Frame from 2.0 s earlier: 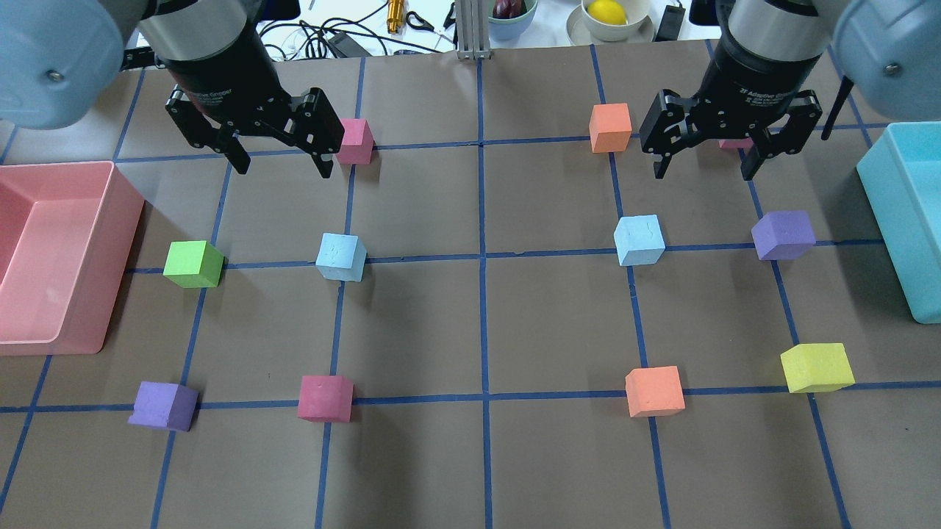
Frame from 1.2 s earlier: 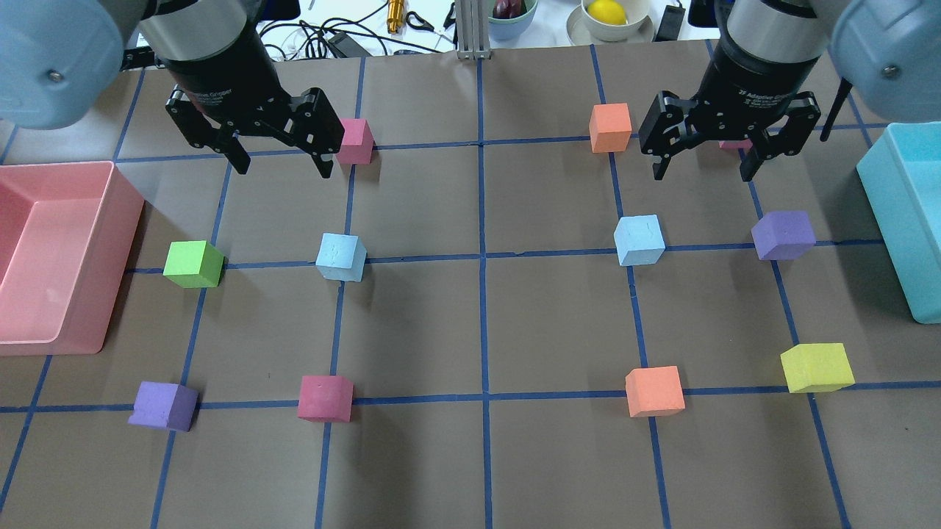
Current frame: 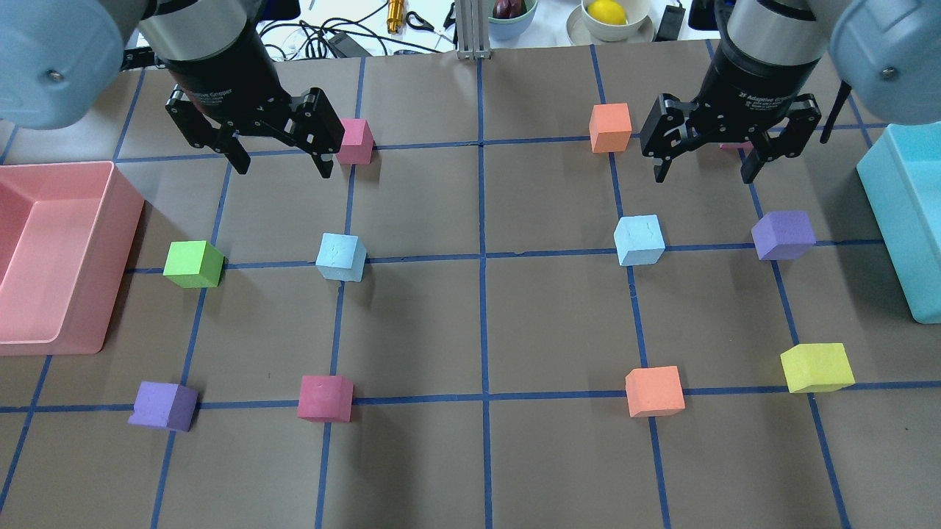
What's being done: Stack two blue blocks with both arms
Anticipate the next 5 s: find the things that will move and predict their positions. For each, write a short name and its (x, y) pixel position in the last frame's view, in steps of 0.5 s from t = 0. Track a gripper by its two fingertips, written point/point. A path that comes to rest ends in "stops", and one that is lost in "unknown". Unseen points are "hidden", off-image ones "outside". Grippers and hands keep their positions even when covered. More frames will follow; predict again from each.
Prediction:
light blue block: (640, 240) (640, 240) (640, 240) (640, 240) (640, 240) (640, 240) (640, 240) (614, 214) (547, 195) (503, 199) (486, 210)
robot's left gripper: (251, 169)/(327, 172) (251, 168)/(327, 171) (250, 168)/(326, 171) (250, 169)/(325, 172) (249, 169)/(324, 172) (248, 169)/(324, 172) (250, 169)/(325, 173) (262, 180)/(330, 183) (299, 220)/(353, 223) (313, 248)/(362, 254) (324, 254)/(360, 259)
robot's right gripper: (661, 176)/(740, 178) (657, 177)/(735, 178) (632, 165)/(696, 164) (624, 196)/(677, 186) (618, 212)/(669, 203) (616, 226)/(665, 219) (625, 237)/(653, 233) (612, 193)/(640, 192) (538, 176)/(565, 177) (486, 191)/(513, 193) (474, 202)/(500, 204)

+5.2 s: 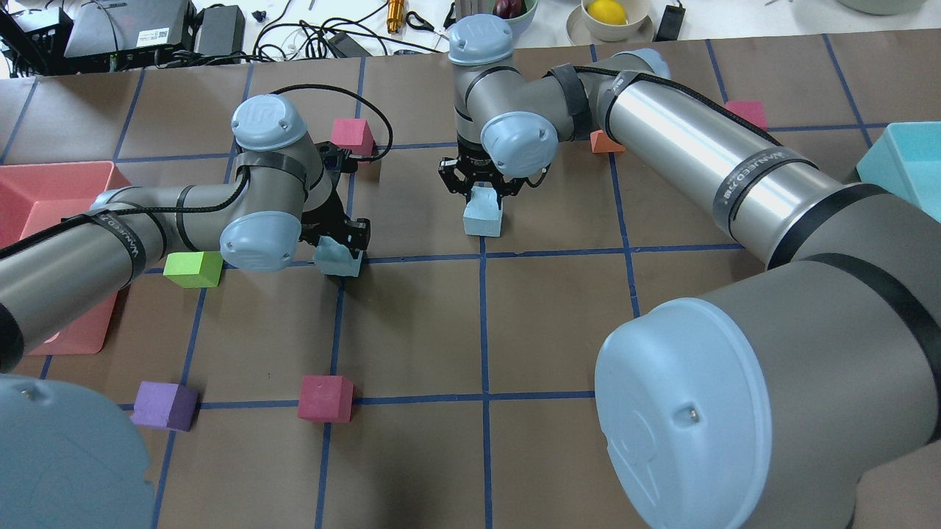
light blue block: (338, 253) (331, 220) (342, 202) (385, 189) (453, 179) (495, 181) (492, 190) (490, 194) stops
robot's left gripper: (326, 249)/(356, 253) (315, 216)/(347, 218) (327, 200)/(360, 199) (369, 188)/(399, 186) (450, 168)/(480, 168) (479, 181)/(509, 182) (477, 188)/(507, 190) stops
robot's right gripper: (473, 204)/(499, 205) (467, 206)/(507, 208) (466, 193)/(516, 196) (534, 145)/(590, 149) (616, 120)/(685, 127) (630, 156)/(704, 164) (638, 166)/(713, 169) (648, 167)/(724, 168) stops

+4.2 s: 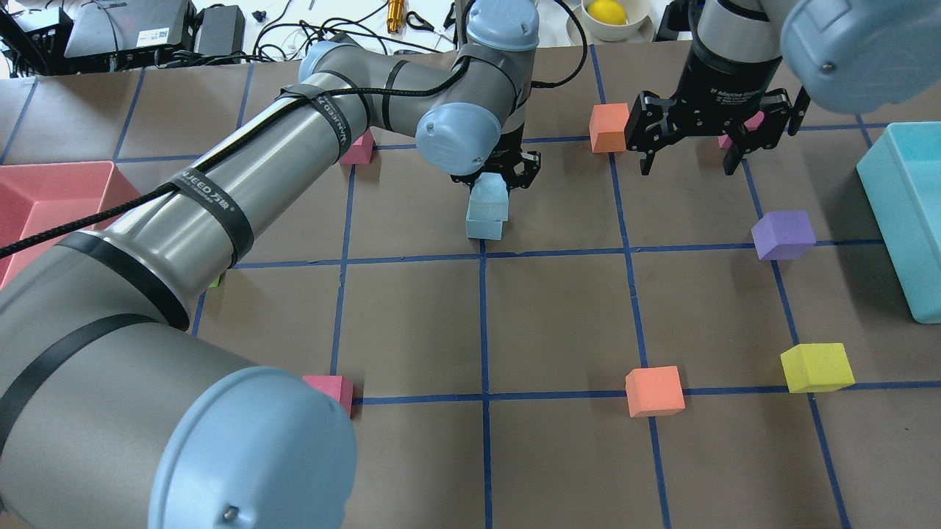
robot's left gripper: (474, 194)/(504, 197) (474, 194)/(503, 196) (471, 191)/(500, 194) (470, 193)/(499, 196) (469, 195)/(499, 197) (457, 194)/(509, 198) (456, 180)/(513, 177) (394, 169)/(464, 162) (262, 160)/(342, 153) (193, 123)/(271, 121) (214, 109)/(289, 103)

